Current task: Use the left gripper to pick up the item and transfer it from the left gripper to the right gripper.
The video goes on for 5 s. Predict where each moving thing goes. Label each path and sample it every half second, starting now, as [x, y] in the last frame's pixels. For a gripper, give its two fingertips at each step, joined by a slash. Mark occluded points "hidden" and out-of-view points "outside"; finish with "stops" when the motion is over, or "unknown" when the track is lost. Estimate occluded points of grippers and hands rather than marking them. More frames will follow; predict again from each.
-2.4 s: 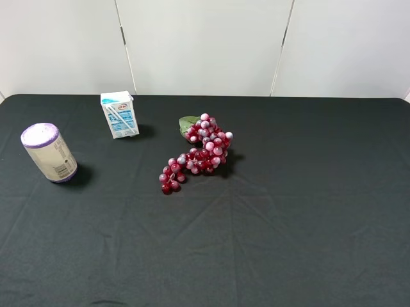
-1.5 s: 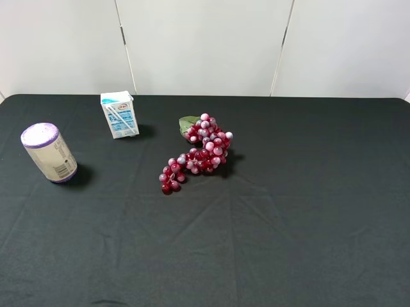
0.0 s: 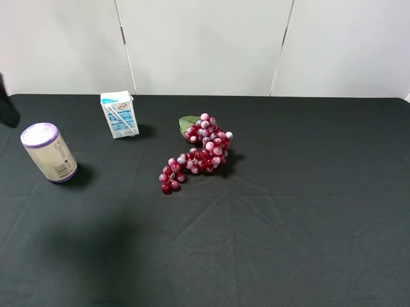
purple bag roll with cream label: [49, 153] [49, 153] [49, 153] [49, 153] [49, 153] [51, 153] [51, 151] [35, 131] [25, 120] [56, 121] [94, 123]
left gripper: [16, 126]/[0, 130] [45, 132]/[0, 137] [60, 143]/[3, 148] [72, 152]/[18, 154] [78, 156]/[26, 156] [71, 156]/[33, 156] [69, 154]/[34, 154] [56, 134]/[16, 134] [44, 117]/[1, 121] [75, 115]/[36, 124] [111, 116]/[77, 128]

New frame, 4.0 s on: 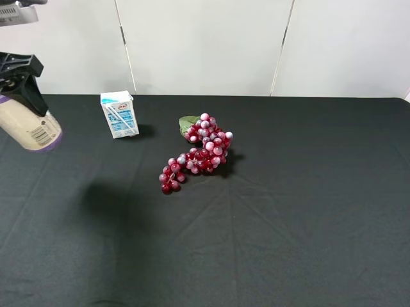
purple bag roll with cream label: [24, 119] [59, 121] [98, 124] [147, 130] [169, 131] [169, 130] [170, 129] [171, 126] [172, 123] [173, 121] [175, 119]
left gripper: [44, 116]/[0, 120] [77, 115]/[39, 124] [115, 117]/[82, 129] [161, 121]/[132, 133] [181, 117]/[154, 133] [181, 117]/[154, 132] [181, 116]/[154, 131] [182, 113]/[156, 129] [184, 109]/[158, 128] [186, 108]/[159, 127] [187, 104]/[160, 125]
right gripper: outside outside outside outside outside outside outside [207, 123]/[237, 111] [181, 139]/[212, 123] [171, 148]/[202, 128] [170, 149]/[201, 128]

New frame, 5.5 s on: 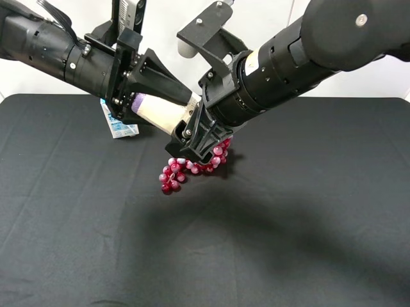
left gripper: [189, 101]/[161, 123] [192, 97]/[165, 125] [195, 92]/[168, 126] [182, 79]/[156, 114] [165, 63]/[139, 99] [98, 28]/[78, 67] [33, 31]/[6, 70] outside outside outside outside
right gripper: [168, 150]/[200, 128] [172, 150]/[199, 129] [176, 150]/[198, 130] [177, 150]/[197, 129] [176, 150]/[197, 128] [176, 150]/[197, 128] [177, 154]/[197, 131] [178, 157]/[198, 133] stops

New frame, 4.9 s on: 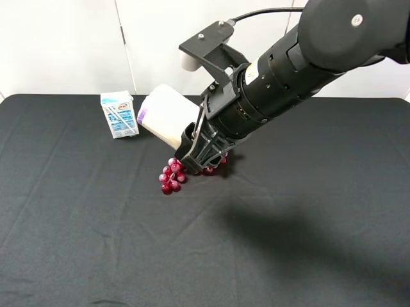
purple bag roll with cream label: [180, 123] [182, 123] [234, 113] [278, 113] [301, 137] [307, 144] [306, 156] [309, 158] stops
right gripper: [177, 157]/[199, 134] [179, 156]/[201, 133] [224, 141]/[248, 125] [264, 135]/[288, 125] [289, 155]/[312, 144] [295, 161]/[319, 149] [289, 162]/[328, 156] [289, 162]/[331, 157] [324, 159]/[364, 155] [359, 157]/[398, 154] [407, 193]/[409, 189]

